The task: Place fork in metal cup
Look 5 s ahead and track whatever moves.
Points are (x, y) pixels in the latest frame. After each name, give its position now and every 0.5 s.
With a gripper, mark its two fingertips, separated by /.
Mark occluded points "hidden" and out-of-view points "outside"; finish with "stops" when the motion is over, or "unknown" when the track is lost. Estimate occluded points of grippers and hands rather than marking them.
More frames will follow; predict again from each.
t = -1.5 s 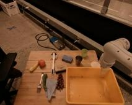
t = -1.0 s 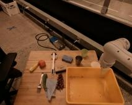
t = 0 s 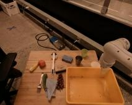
robot's right gripper: (102, 75)/(99, 63) (102, 75)/(99, 63) (102, 74)/(99, 62) (92, 70)/(87, 58) (87, 70)/(82, 58) (86, 69)/(80, 57) (72, 68)/(64, 58) (58, 70)/(48, 62) (52, 73)/(41, 66) (50, 73)/(39, 67) (44, 76)/(31, 73)

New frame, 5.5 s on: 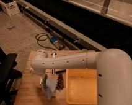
robot's right gripper: (44, 78)/(31, 75) (43, 80)/(31, 76) (42, 81)/(30, 78) (40, 86)/(28, 82) (41, 91)/(30, 86) (43, 92)/(32, 87) (44, 90)/(33, 86) (40, 90)/(35, 88) (39, 89)/(36, 88) (38, 82)/(34, 81) (46, 76)/(43, 75)

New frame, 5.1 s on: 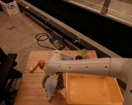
metal fork: hidden hidden hidden hidden hidden (80, 55) (79, 55) (80, 56) (79, 57) (77, 57) (76, 58)
robot's right gripper: (49, 75)/(46, 73) (56, 72)/(53, 70) (58, 70)/(55, 68) (70, 64)/(67, 62) (78, 58)/(75, 55) (78, 57)/(76, 54) (77, 57)/(75, 54) (80, 57)/(78, 54) (80, 59)/(78, 56) (75, 61)/(73, 58) (74, 62)/(72, 59)

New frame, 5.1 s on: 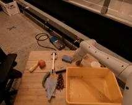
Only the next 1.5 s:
robot's right gripper: (75, 62)/(72, 59) (76, 65)/(70, 56) (76, 64)/(70, 56) (80, 61)/(75, 52)

